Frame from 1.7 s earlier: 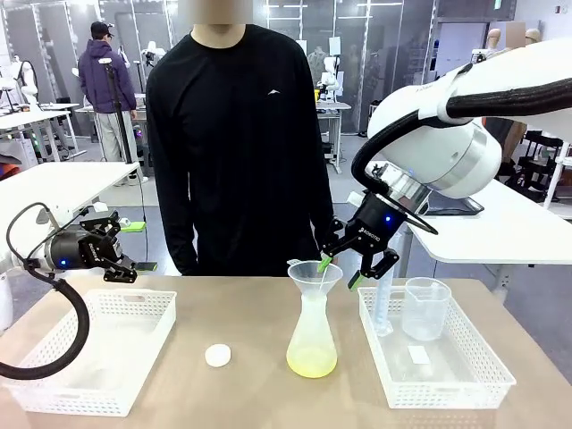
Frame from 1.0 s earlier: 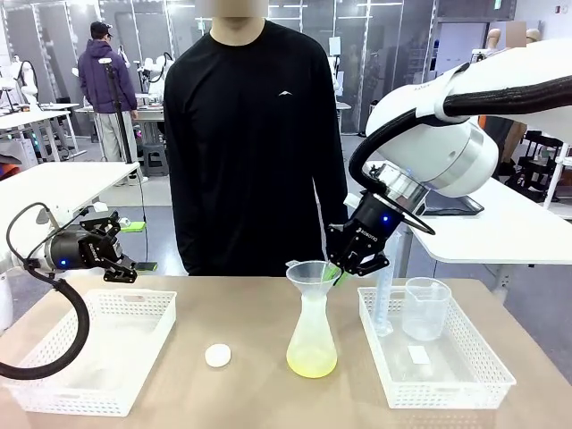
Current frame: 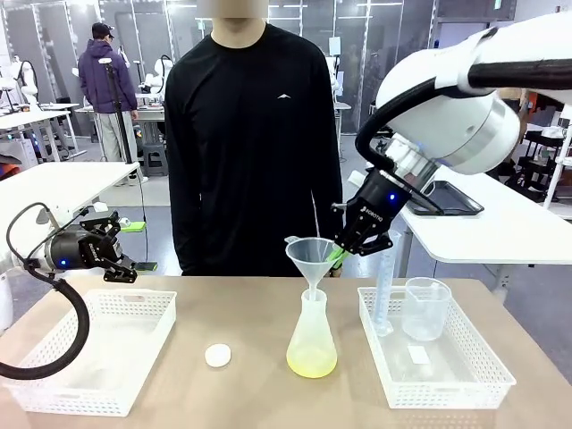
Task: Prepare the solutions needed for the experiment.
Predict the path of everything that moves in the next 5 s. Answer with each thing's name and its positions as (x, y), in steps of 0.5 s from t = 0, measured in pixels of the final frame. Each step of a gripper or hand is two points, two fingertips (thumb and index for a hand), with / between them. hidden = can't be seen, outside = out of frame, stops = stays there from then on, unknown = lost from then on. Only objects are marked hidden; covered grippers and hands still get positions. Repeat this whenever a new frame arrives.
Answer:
translucent plastic funnel: (312, 263) (325, 254) (338, 246) (402, 265) (432, 289) (431, 322) (427, 350) (425, 365) stops
conical flask with yellow liquid: (312, 338) (312, 338) (312, 338) (312, 338) (312, 338) (312, 338) (297, 324) (287, 309) (289, 299) (291, 288) (291, 268)
hand on the left: outside outside outside outside outside outside outside (213, 279)/(206, 287) (217, 280)/(210, 291) (221, 282)/(214, 295) (230, 347)/(226, 368)
hand on the right: (328, 275)/(334, 282) (326, 275)/(333, 281) (323, 275)/(332, 281) (324, 275)/(332, 281) (318, 265)/(325, 271) (311, 282)/(340, 299) (292, 278)/(314, 297) (279, 268)/(292, 286) (281, 259)/(293, 276) (282, 249)/(294, 266) (283, 233)/(299, 248)
robot's right gripper: (332, 265)/(330, 264) (342, 242)/(340, 241) (356, 242)/(355, 241) (428, 269)/(426, 268) (462, 291)/(460, 290) (458, 321)/(449, 315) (464, 333)/(432, 314) (464, 333)/(431, 313) (464, 333)/(431, 313) (444, 316)/(415, 295) (394, 277)/(375, 251)

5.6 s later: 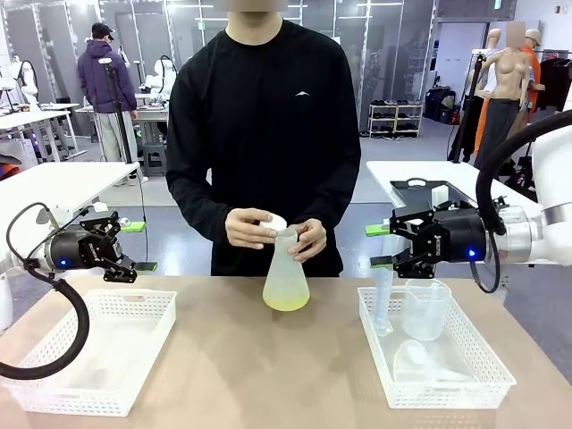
conical flask with yellow liquid: (286, 273) (274, 270) (271, 267) (272, 269) (274, 270) (266, 305) (264, 332) (264, 337) stops
white screw cap: (273, 223) (273, 231) (272, 229) (273, 230) (273, 232) (266, 265) (263, 292) (262, 297) stops
hand on the left: (263, 225)/(272, 218) (263, 234)/(274, 226) (262, 228)/(269, 209) (264, 230)/(272, 216) (266, 232)/(276, 222) (272, 260)/(265, 275) (269, 284)/(258, 303) (238, 282)/(229, 296) (199, 274)/(194, 282) outside outside
hand on the right: (280, 233)/(290, 252) (275, 229)/(275, 246) (276, 227)/(273, 245) (277, 227)/(275, 246) (279, 228)/(277, 247) (290, 254)/(299, 264) (331, 257)/(334, 264) (332, 263)/(335, 269) (324, 270)/(327, 276) (327, 256)/(330, 263) (333, 250)/(335, 257)

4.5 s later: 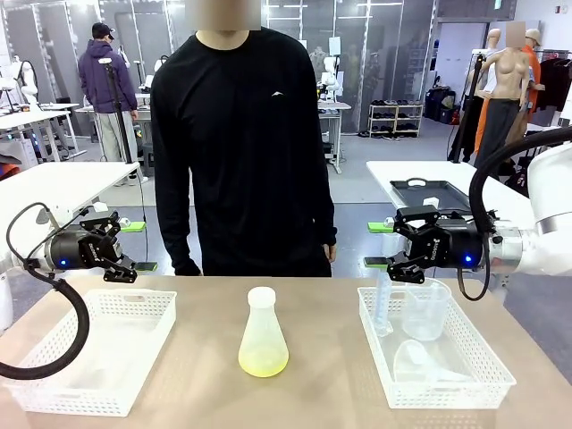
translucent plastic funnel: (425, 365) (425, 365) (425, 365) (425, 365) (425, 365) (391, 299) (393, 229) (414, 190) (433, 189) (438, 192) (439, 192)
white perforated basket: (433, 348) (433, 348) (433, 348) (433, 348) (433, 348) (394, 288) (390, 224) (408, 187) (427, 187) (432, 190) (433, 191)
translucent graduated cylinder: (385, 284) (385, 284) (385, 284) (385, 284) (384, 284) (374, 240) (371, 191) (385, 162) (408, 162) (416, 166) (416, 166)
clear plastic beaker: (425, 309) (425, 309) (425, 309) (425, 309) (425, 309) (405, 261) (397, 211) (408, 176) (428, 175) (434, 181) (434, 181)
hand on the left: outside outside (315, 272)/(325, 274) (373, 315)/(382, 324) (420, 367)/(434, 386) (381, 300)/(389, 313) (388, 232)/(391, 241) (417, 192)/(418, 200) (437, 187)/(438, 195) (444, 190)/(444, 199) (445, 190)/(446, 199)
hand on the right: (327, 256)/(330, 263) (333, 250)/(335, 257) (348, 247)/(349, 254) (358, 250)/(368, 253) (370, 277)/(377, 283) (375, 245)/(382, 253) (376, 198)/(381, 206) (388, 166)/(393, 173) (412, 167)/(416, 173) (417, 173)/(422, 179) outside
robot's left gripper: (145, 231)/(157, 267) (145, 231)/(157, 267) (162, 225)/(173, 248) (187, 242)/(192, 230) (191, 241)/(196, 233) (177, 245)/(175, 232) (169, 252)/(165, 236) (159, 263)/(161, 241) (155, 259)/(166, 231) (157, 263)/(168, 236) (170, 268)/(192, 243)

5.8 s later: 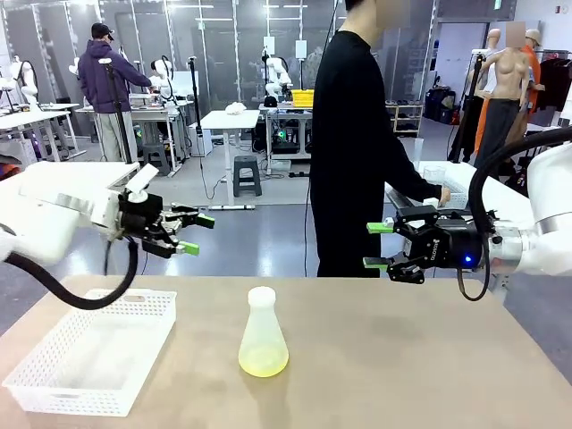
robot's left gripper: (201, 251)/(216, 225) (212, 254)/(227, 227) (239, 254)/(255, 227) (256, 255)/(272, 230) (253, 263)/(273, 240) (248, 287)/(273, 264) (244, 302)/(272, 280) (245, 312)/(273, 290) (249, 323)/(280, 302) (253, 325)/(284, 304) (259, 326)/(285, 308)

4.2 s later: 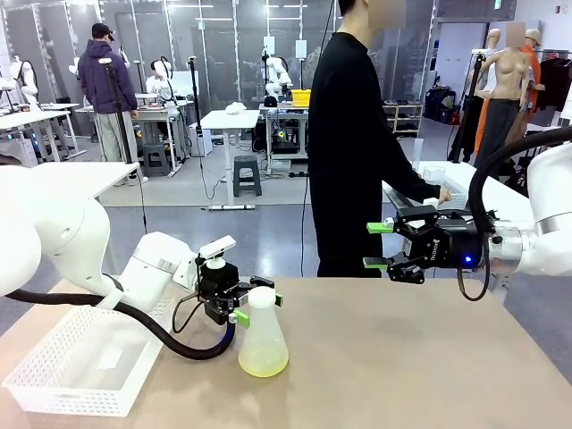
conical flask with yellow liquid: (264, 337) (264, 337) (264, 337) (262, 336) (263, 329) (265, 313) (253, 265) (198, 239) (121, 236) (85, 253) (88, 276)
white screw cap: (262, 297) (262, 297) (262, 297) (259, 295) (260, 287) (262, 270) (249, 220) (194, 195) (113, 192) (68, 208) (72, 235)
robot's left gripper: (251, 324)/(281, 303) (254, 325)/(285, 304) (264, 326)/(284, 312) (276, 322)/(280, 319) (274, 321)/(283, 315) (278, 299)/(287, 293) (265, 250)/(275, 244) (206, 222)/(216, 217) (128, 216)/(137, 210) (96, 229)/(104, 222) (99, 252)/(106, 246)

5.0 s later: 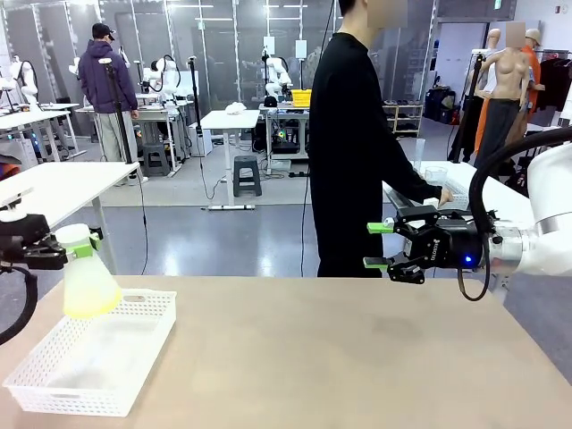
conical flask with yellow liquid: (88, 276) (92, 302) (97, 319) (100, 325) stops
white screw cap: (72, 235) (78, 260) (87, 279) (91, 285) (91, 287) stops
robot's left gripper: (99, 252)/(106, 246) (102, 274)/(109, 268) (110, 294)/(117, 288) (116, 302)/(122, 296) (109, 312)/(122, 298) (98, 320)/(121, 296) (95, 321)/(118, 296) (96, 320)/(119, 296) (96, 320)/(119, 296) (78, 313)/(100, 288) (50, 287)/(71, 266)

